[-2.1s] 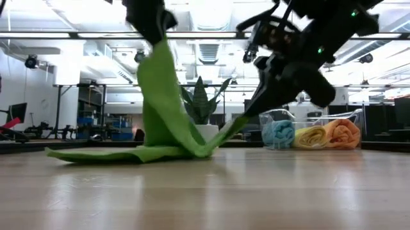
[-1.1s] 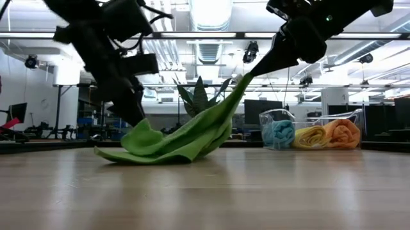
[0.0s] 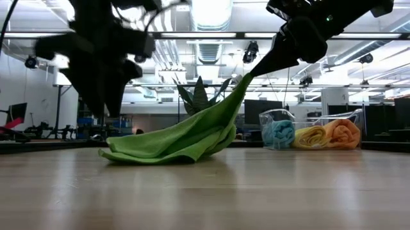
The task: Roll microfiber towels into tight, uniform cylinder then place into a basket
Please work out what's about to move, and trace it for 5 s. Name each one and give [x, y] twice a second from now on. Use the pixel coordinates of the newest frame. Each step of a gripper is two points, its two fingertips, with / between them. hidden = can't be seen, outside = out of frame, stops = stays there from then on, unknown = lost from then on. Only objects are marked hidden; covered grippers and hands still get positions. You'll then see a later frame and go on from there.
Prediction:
green microfiber towel: [184, 137] [184, 137] [184, 137] [184, 137] [191, 100] [192, 80] [196, 84] [200, 68] [193, 82] [197, 104] [188, 97]
robot's left gripper: [114, 117]/[101, 117] [120, 140]/[100, 150] [126, 144]/[112, 152] [121, 136]/[121, 136] [147, 25]/[147, 25] outside [148, 21]/[148, 21] outside [159, 15]/[159, 15] [166, 32]/[166, 32] [173, 13]/[173, 13]
robot's right gripper: [252, 74]/[252, 74] [251, 74]/[251, 74] [251, 74]/[251, 74] [251, 74]/[251, 74] [253, 35]/[253, 35] [256, 15]/[256, 15] [269, 27]/[269, 27] outside [272, 6]/[272, 6] [271, 12]/[271, 12] [273, 52]/[273, 52]

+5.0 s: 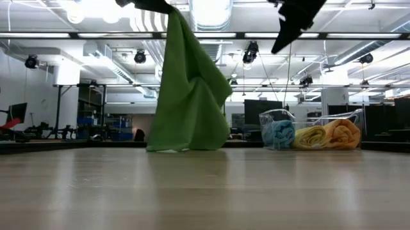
green microfiber towel: [188, 97] [223, 96] [239, 106] [195, 149] [196, 150] [198, 150] stops
robot's left gripper: [173, 13]/[173, 13] outside [192, 28]/[192, 28] [185, 81]/[185, 81] [173, 88]/[173, 88] [170, 87]/[170, 87] [168, 92]/[168, 92] stops
robot's right gripper: [273, 52]/[273, 52] [270, 77]/[270, 77] [267, 65]/[267, 65] [252, 85]/[250, 86] [172, 126]/[172, 126] [162, 147]/[162, 147] [210, 139]/[210, 139] [239, 127]/[239, 127] [209, 111]/[209, 111] [189, 146]/[188, 134] [193, 142]/[192, 133]

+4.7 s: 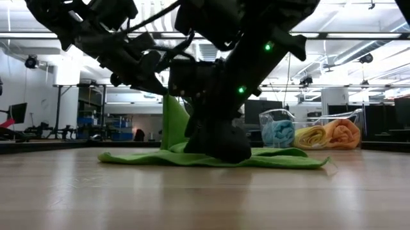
green microfiber towel: [200, 149] [200, 149] [218, 140] [225, 132] [227, 122] [220, 134] [229, 149] [231, 152] stops
robot's left gripper: [167, 93]/[167, 93] [167, 93]/[167, 93] [162, 99]/[162, 99] [160, 81]/[160, 81] [153, 58]/[153, 58] [155, 76]/[155, 76] [166, 121]/[166, 121] [167, 131]/[167, 131] stops
robot's right gripper: [188, 147]/[187, 136] [198, 145]/[198, 136] [204, 107]/[204, 107] [266, 87]/[266, 87] [266, 68]/[266, 68] [285, 127]/[285, 127] [280, 131]/[283, 129] [281, 118]/[284, 115] [294, 126]/[296, 123] [286, 147]/[285, 141] [276, 149]/[279, 146]

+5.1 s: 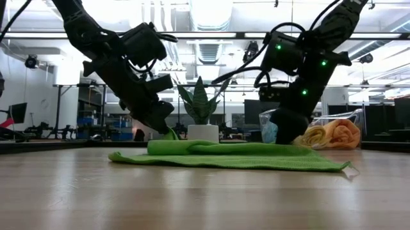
green microfiber towel: [229, 155] [229, 155] [227, 153] [214, 145] [215, 147] [215, 147] [215, 147] [215, 147] [217, 145] [219, 143] [217, 133]
robot's left gripper: [168, 133]/[168, 133] [168, 133]/[168, 133] [168, 127]/[168, 127] [165, 87]/[165, 87] [170, 99]/[170, 99] [170, 98]/[170, 98] [169, 99]/[169, 99] [169, 99]/[169, 99] [169, 99]/[169, 99] [170, 93]/[170, 93] [171, 80]/[171, 80]
robot's right gripper: [277, 150]/[279, 146] [277, 146]/[278, 146] [278, 130]/[278, 130] [277, 97]/[277, 97] [282, 145]/[282, 142] [277, 144]/[272, 138] [281, 149]/[276, 144] [281, 151]/[278, 148] [281, 151]/[281, 151] [273, 131]/[273, 131] [281, 91]/[281, 91]

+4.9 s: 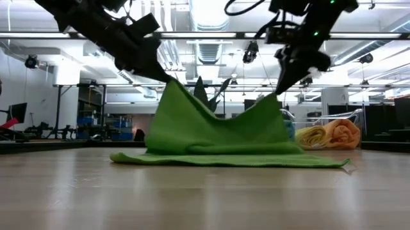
green microfiber towel: [219, 135] [209, 121] [200, 89] [219, 72] [204, 72] [200, 78] [199, 91] [188, 90] [176, 89] [188, 107] [200, 124]
robot's left gripper: [170, 82]/[170, 82] [182, 53]/[182, 53] [171, 10]/[171, 10] [153, 18]/[153, 18] outside outside [161, 24]/[161, 24] [166, 21]/[166, 21] outside [203, 13]/[203, 13] [206, 29]/[206, 29]
robot's right gripper: [276, 94]/[276, 94] [277, 74]/[277, 74] [267, 21]/[267, 21] outside outside outside [276, 28]/[276, 28] [269, 11]/[269, 11] [263, 6]/[263, 6] [269, 48]/[269, 47] [272, 50]/[272, 50]

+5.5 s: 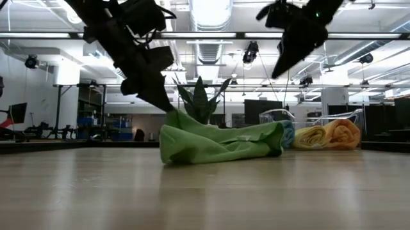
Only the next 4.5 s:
green microfiber towel: [211, 142] [211, 141] [210, 140] [210, 140] [211, 140] [210, 123] [213, 109] [217, 103] [221, 97] [234, 102]
robot's left gripper: [170, 111]/[170, 111] [181, 100]/[181, 100] [183, 99]/[183, 99] [183, 99]/[183, 99] [183, 99]/[183, 99] [181, 71]/[181, 71] [173, 35]/[173, 35] [163, 16]/[163, 16] [137, 36]/[137, 36] [112, 63]/[112, 63]
robot's right gripper: [273, 76]/[272, 76] [278, 98]/[268, 95] [259, 144]/[249, 131] [260, 140]/[255, 134] [261, 139]/[260, 138] [261, 72]/[261, 72] [266, 23]/[266, 23] [265, 7]/[265, 7] [298, 33]/[298, 33] [377, 23]/[377, 23]

